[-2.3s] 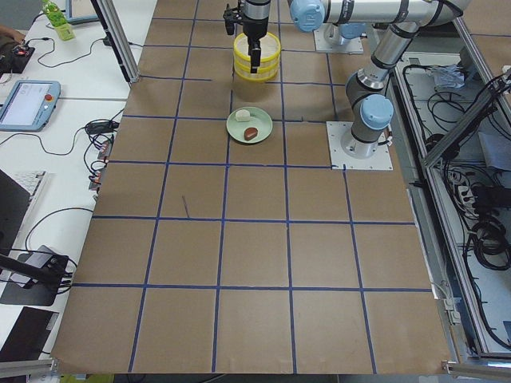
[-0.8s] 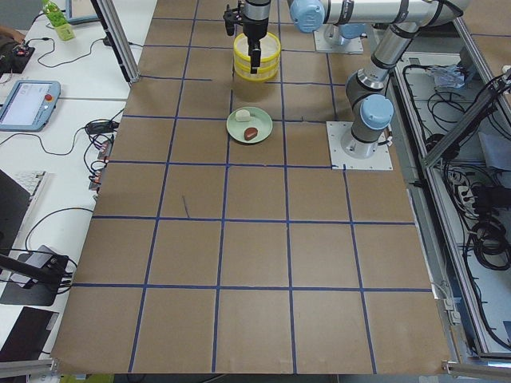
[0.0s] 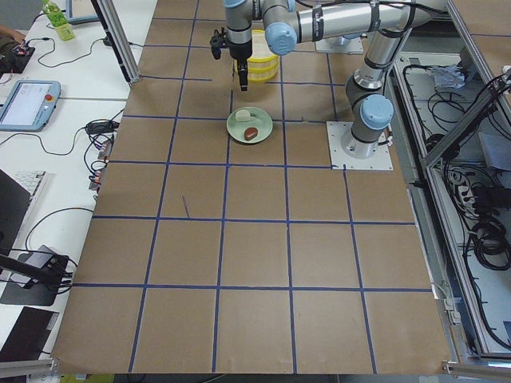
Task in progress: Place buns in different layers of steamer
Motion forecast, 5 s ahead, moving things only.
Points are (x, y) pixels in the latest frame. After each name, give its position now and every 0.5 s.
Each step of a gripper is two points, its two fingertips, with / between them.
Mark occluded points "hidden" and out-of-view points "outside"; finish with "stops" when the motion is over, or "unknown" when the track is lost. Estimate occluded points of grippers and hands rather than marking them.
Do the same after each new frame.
white bun: (243, 116) (243, 116) (243, 116) (243, 116) (242, 113) (242, 110) (240, 94) (238, 70) (239, 61) (242, 61) (244, 61)
yellow steamer layer: (257, 50) (257, 50) (257, 50) (257, 49) (253, 43) (248, 37) (245, 22) (246, 13) (246, 10) (246, 11) (247, 16)
left black gripper: (244, 91)/(244, 85) (234, 118)/(234, 111) (236, 121)/(236, 114) (238, 121)/(238, 113) (238, 116)/(238, 110) (238, 111)/(238, 106) (236, 95)/(236, 91) (235, 72)/(235, 67) (236, 62)/(237, 57) (240, 61)/(241, 56) (241, 72)/(242, 67)
right black gripper: outside (255, 37)/(255, 33) (254, 36)/(254, 32) (254, 35)/(254, 32) (251, 30)/(251, 27) (249, 24)/(249, 21) outside outside outside outside outside

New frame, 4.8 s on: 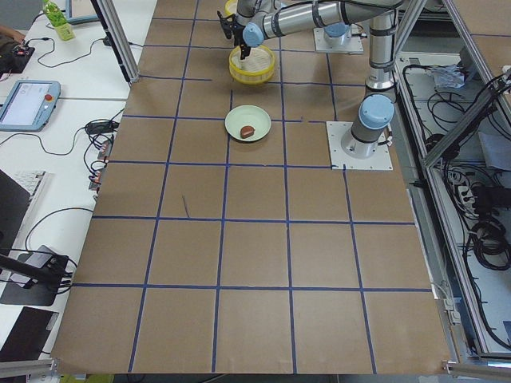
brown bun: (248, 131) (248, 131) (248, 131) (248, 131) (248, 131) (244, 126) (240, 120) (237, 105) (234, 89) (232, 74) (235, 61)
yellow steamer layer: (247, 11) (247, 25) (248, 38) (248, 44) (250, 48) (251, 49) stops
left black gripper: (243, 60)/(244, 55) (238, 94)/(239, 88) (234, 127)/(234, 120) (239, 133)/(239, 125) (243, 135)/(243, 129) (241, 129)/(241, 124) (238, 121)/(238, 117) (235, 106)/(235, 101) (232, 91)/(233, 86) (231, 76)/(231, 71) (233, 63)/(234, 58)

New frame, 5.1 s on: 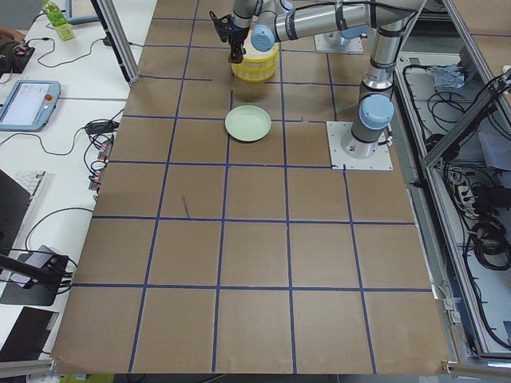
brown bun: (236, 58) (241, 46) (243, 44) (243, 48) stops
left black gripper: (234, 60)/(235, 55) (240, 48)/(241, 43) (240, 45)/(242, 40) (237, 48)/(239, 43) (235, 51)/(236, 46) (233, 64)/(233, 59) (238, 63)/(239, 58) (245, 61)/(245, 55) stops

